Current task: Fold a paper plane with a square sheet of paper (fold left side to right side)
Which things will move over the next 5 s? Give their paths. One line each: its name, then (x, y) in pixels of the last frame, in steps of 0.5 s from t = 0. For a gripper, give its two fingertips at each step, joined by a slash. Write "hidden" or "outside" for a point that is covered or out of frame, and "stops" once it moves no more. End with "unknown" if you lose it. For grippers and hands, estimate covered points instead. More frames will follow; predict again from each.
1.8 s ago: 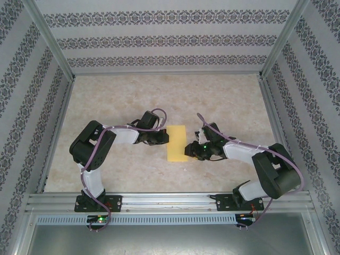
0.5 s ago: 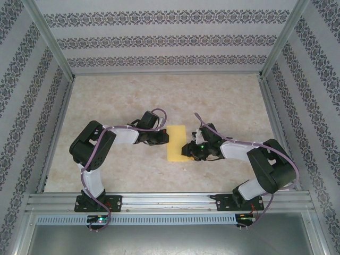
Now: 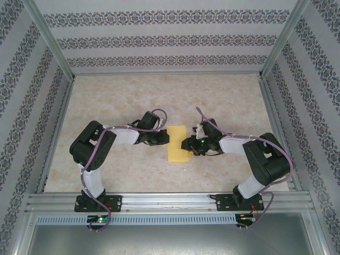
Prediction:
robot's left gripper: (169, 141)/(169, 141) (169, 141)/(169, 141) (167, 140)/(169, 140) (174, 146)/(181, 150) (183, 153)/(190, 161) (184, 153)/(189, 161) (183, 157)/(183, 157) (182, 154)/(182, 154) (181, 153)/(181, 153) (180, 151)/(180, 151) (177, 150)/(177, 150)
robot's right gripper: (181, 148)/(185, 151) (182, 140)/(185, 142) (184, 141)/(184, 141) (184, 140)/(184, 140) (184, 141)/(184, 141) (184, 141)/(184, 141) (184, 141)/(184, 141) (190, 132)/(193, 134) (188, 152)/(188, 152) (186, 158)/(186, 158) (186, 158)/(186, 158)

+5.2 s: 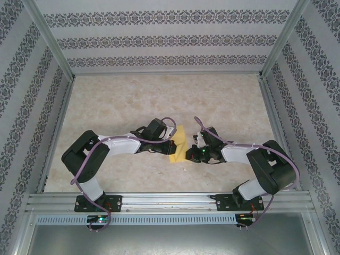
robot's left gripper: (176, 150)/(176, 150) (173, 149)/(173, 149) (171, 148)/(171, 148) (170, 146)/(170, 146) (169, 148)/(169, 148) (169, 148)/(169, 148) (170, 148)/(170, 148) (170, 147)/(170, 147) (169, 147)/(169, 147) (169, 146)/(169, 146) (166, 141)/(168, 142)
robot's right gripper: (185, 158)/(185, 158) (185, 158)/(185, 158) (185, 158)/(185, 158) (185, 158)/(185, 158) (184, 158)/(184, 158) (184, 158)/(184, 158) (182, 152)/(183, 152) (176, 147)/(176, 147) stops

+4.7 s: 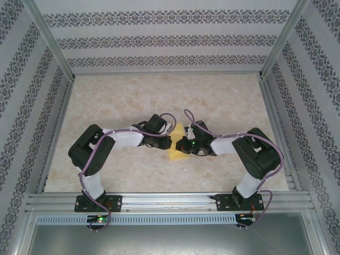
robot's left gripper: (168, 145)/(169, 145) (167, 144)/(168, 144) (174, 155)/(174, 155) (173, 156)/(173, 156) stops
robot's right gripper: (176, 148)/(176, 148) (176, 148)/(176, 148) (176, 148)/(176, 148) (176, 148)/(176, 148) (176, 148)/(176, 148) (176, 148)/(176, 148) (177, 148)/(177, 148) (174, 148)/(175, 148) (179, 145)/(179, 145) (187, 138)/(187, 138) (183, 138)/(184, 138)

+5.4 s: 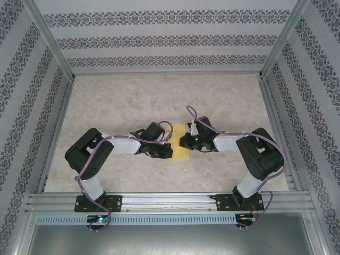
robot's left gripper: (172, 156)/(172, 156) (172, 154)/(172, 154) (178, 149)/(178, 149) (177, 152)/(177, 152) (175, 156)/(175, 156) (174, 157)/(175, 157) (172, 159)/(172, 159) (174, 152)/(174, 152) (170, 154)/(170, 154) (170, 154)/(170, 154) (173, 152)/(173, 152)

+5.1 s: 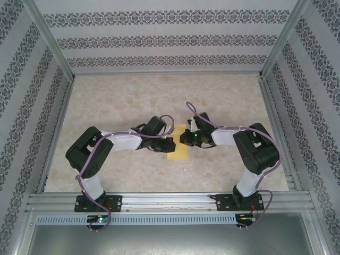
yellow folded paper: (177, 142) (177, 142) (177, 142) (177, 142) (177, 142) (178, 142) (177, 142) (177, 141) (176, 141) (176, 137) (179, 119)
robot's left gripper: (175, 150)/(175, 150) (178, 149)/(178, 149) (177, 150)/(177, 150) (173, 155)/(173, 155) (168, 156)/(169, 156) (163, 144)/(168, 144) (169, 143)/(171, 143) (169, 141)/(169, 141) (168, 140)/(168, 140) (164, 138)/(167, 138) (144, 120)/(156, 122)
robot's right gripper: (180, 141)/(180, 141) (180, 142)/(180, 142) (180, 141)/(180, 141) (180, 141)/(181, 141) (181, 141)/(182, 141) (190, 130)/(200, 134) (194, 138)/(204, 143) (185, 140)/(193, 144) (175, 137)/(181, 140) (175, 136)/(175, 136) (181, 117)/(181, 117)

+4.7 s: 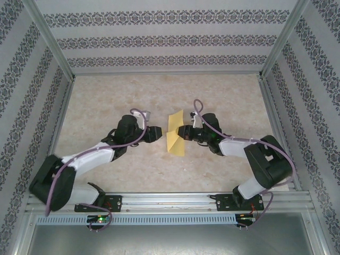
yellow folded paper: (176, 134) (182, 109) (177, 102) (174, 105) (171, 110) (163, 117) (158, 124) (160, 133) (162, 141) (164, 146) (163, 146)
robot's left gripper: (157, 130)/(162, 130) (144, 114)/(154, 118) (166, 114)/(169, 117) (168, 115)/(169, 115) (164, 118)/(164, 118) (153, 130)/(153, 130) (150, 141)/(150, 141) (163, 149)/(165, 150) (168, 145)/(176, 146) (146, 131)/(155, 130) (139, 130)/(148, 128)
robot's right gripper: (177, 131)/(177, 131) (184, 109)/(184, 109) (179, 107)/(179, 107) (178, 107)/(178, 106) (188, 114)/(195, 111) (204, 127)/(220, 129) (207, 128)/(222, 133) (206, 129)/(220, 135) (201, 133)/(213, 139) (176, 143)/(181, 145) (169, 144)/(170, 144)

